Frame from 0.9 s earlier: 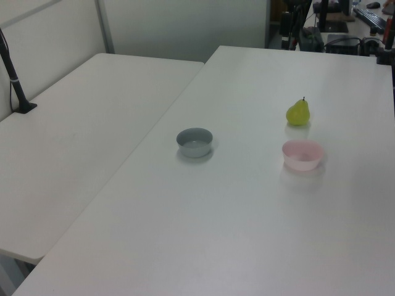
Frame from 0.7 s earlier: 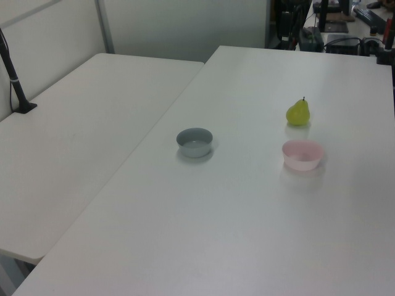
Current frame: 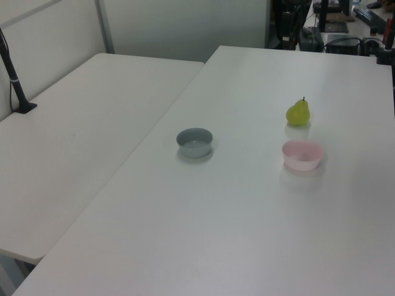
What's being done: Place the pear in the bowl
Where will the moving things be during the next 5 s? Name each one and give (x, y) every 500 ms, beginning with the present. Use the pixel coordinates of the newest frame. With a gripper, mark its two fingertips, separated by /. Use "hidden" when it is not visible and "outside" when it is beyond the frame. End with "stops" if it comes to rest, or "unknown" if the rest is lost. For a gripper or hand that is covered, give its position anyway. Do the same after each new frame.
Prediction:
green pear: (298, 113) (298, 113) (298, 113) (298, 113) (298, 113) (298, 112) (302, 94) (302, 100) (304, 115) (305, 136) (302, 149)
gripper: (295, 37)/(286, 48) (302, 45)/(299, 56) (306, 78)/(305, 90) (304, 95)/(303, 109) (301, 106)/(300, 120) (300, 109)/(300, 120) (304, 91)/(303, 102) (307, 86)/(307, 96) (306, 113)/(307, 127) (305, 132)/(307, 146) (302, 136)/(304, 152)

